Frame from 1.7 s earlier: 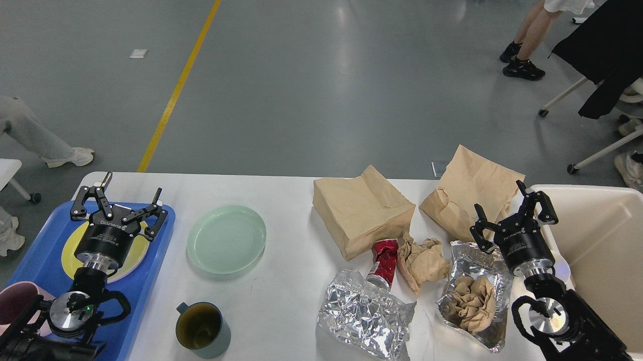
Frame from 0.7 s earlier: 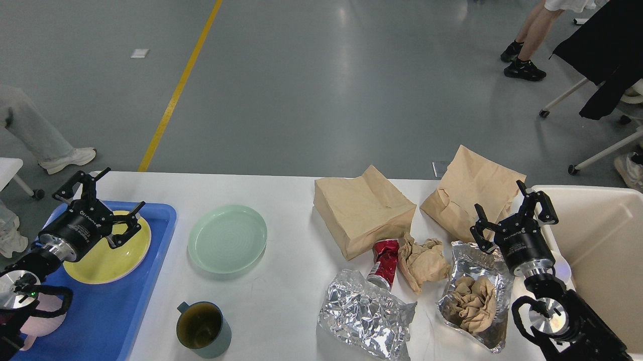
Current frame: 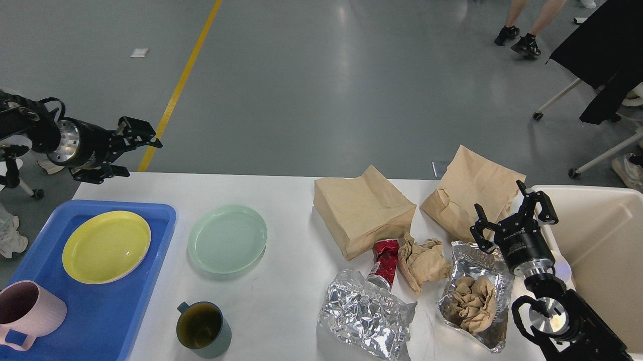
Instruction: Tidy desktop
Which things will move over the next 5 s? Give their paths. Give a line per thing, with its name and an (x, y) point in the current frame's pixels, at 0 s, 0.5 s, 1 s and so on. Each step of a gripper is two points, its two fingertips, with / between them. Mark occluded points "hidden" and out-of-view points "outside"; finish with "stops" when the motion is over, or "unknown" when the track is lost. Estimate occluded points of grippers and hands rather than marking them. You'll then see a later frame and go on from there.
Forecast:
dark teal mug: (203, 330) (203, 330) (203, 330) (203, 330) (203, 330) (203, 330) (201, 329) (200, 328) (188, 308) (155, 268) (115, 268)
robot's left gripper: (148, 142)/(119, 170) (201, 188)/(152, 192) (188, 208)/(130, 208) (188, 253)/(134, 260) (185, 309)/(138, 319) (205, 331)/(163, 340) (200, 329)/(179, 333) (184, 333)/(184, 333) (175, 326)/(175, 326) (132, 258)/(132, 258) (97, 274)/(97, 274)

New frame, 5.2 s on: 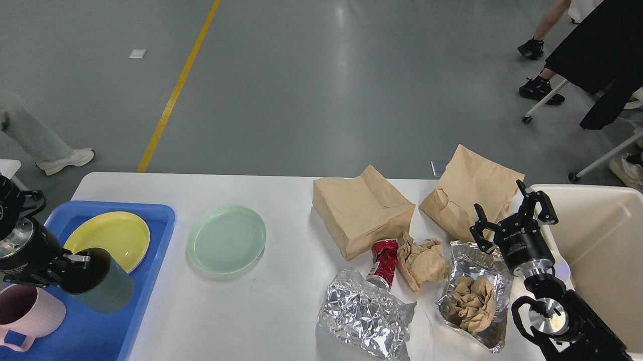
dark teal mug: (97, 280) (94, 298) (91, 313) (95, 318) stops
robot's left gripper: (82, 285)/(82, 285) (64, 313)/(64, 313) (77, 316)/(71, 317) (97, 307)/(57, 316) (98, 308)/(53, 319) (97, 283)/(48, 294) (145, 215)/(90, 222) (211, 195)/(155, 211) (218, 214)/(165, 229) (222, 227)/(182, 252) (210, 256)/(177, 284)

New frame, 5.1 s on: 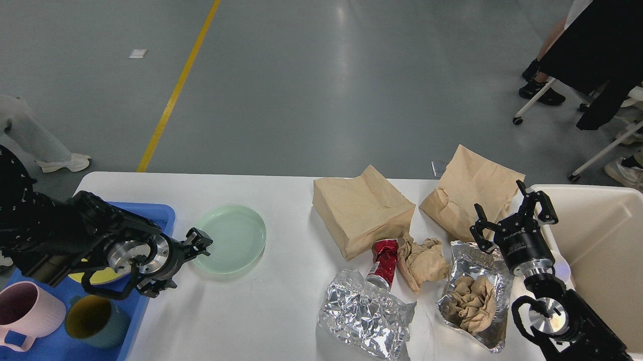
pale green plate: (227, 240) (227, 240) (227, 240) (227, 240) (227, 240) (234, 237) (230, 218) (204, 188) (114, 197) (82, 225) (99, 234)
robot's left gripper: (206, 254)/(174, 282) (204, 246)/(180, 275) (205, 258)/(195, 271) (200, 262)/(194, 270) (199, 265)/(197, 268) (202, 270)/(202, 270) (194, 245)/(194, 245) (167, 206)/(167, 206) (66, 218)/(66, 218) (29, 253)/(29, 253) (58, 254)/(54, 257)

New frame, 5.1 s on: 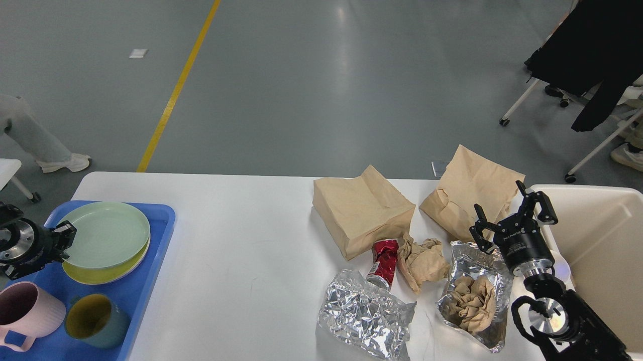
robot's left gripper: (63, 251)/(52, 260) (73, 216)/(38, 247) (119, 120)/(135, 159) (128, 120)/(172, 140) (131, 154)/(175, 170) (136, 174)/(181, 186) (124, 157)/(171, 167) (119, 174)/(163, 189) (113, 173)/(156, 189) stops

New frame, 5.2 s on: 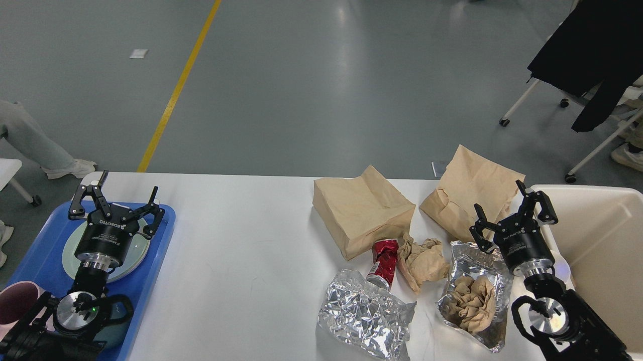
robot's right gripper: (516, 176)/(478, 198) (561, 146)/(520, 170) (556, 167)/(522, 195) (542, 175)/(508, 201) (541, 154)/(505, 181) (517, 145)/(499, 182) (465, 137)/(494, 160) (451, 153)/(499, 146) (465, 194)/(524, 185) (400, 193)/(445, 213) (370, 202)/(400, 228)

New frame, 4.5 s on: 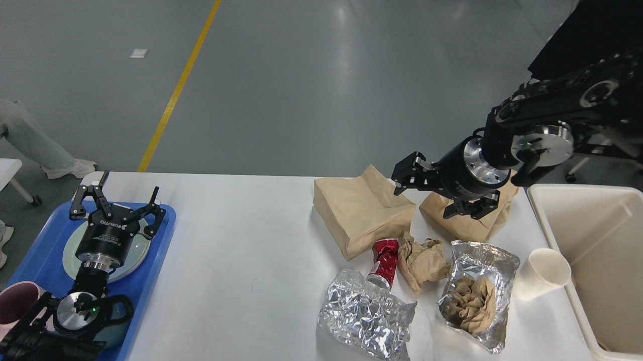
brown paper bag: (362, 211) (362, 211) (362, 211) (360, 211) (355, 212) (349, 215) (355, 206) (399, 198) (494, 219) (579, 228) (629, 243)
robot's right gripper: (397, 192)/(441, 214) (369, 202)/(399, 228) (370, 203)/(397, 229) (365, 197)/(391, 220) (368, 216)/(372, 219) (367, 220)/(367, 220) (372, 209)/(372, 209) (414, 183)/(414, 183) (520, 205)/(520, 205) (628, 202)/(628, 202) outside

